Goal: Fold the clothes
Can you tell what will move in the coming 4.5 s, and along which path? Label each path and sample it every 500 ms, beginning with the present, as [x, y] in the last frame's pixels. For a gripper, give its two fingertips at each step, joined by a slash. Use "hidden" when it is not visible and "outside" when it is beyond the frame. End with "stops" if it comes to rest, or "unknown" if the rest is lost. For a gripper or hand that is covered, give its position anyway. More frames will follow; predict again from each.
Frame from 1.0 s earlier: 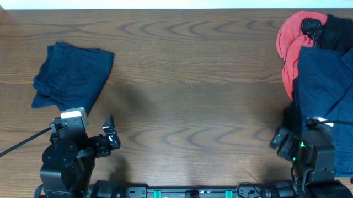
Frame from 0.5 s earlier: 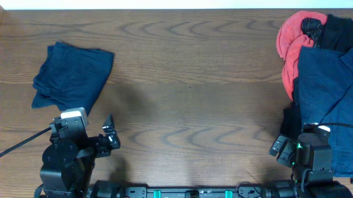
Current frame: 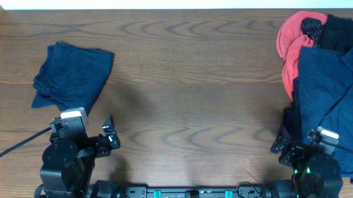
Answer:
robot's left gripper: [77, 119]/[112, 115] [77, 119]/[112, 115] [77, 119]/[112, 115] [77, 119]/[112, 115] [73, 124]/[109, 120] [73, 137]/[105, 129] [77, 116]/[106, 108] [85, 116]/[113, 110] stops
robot's right gripper: [282, 126]/[314, 137] [273, 105]/[306, 109] [264, 108]/[295, 111] stops

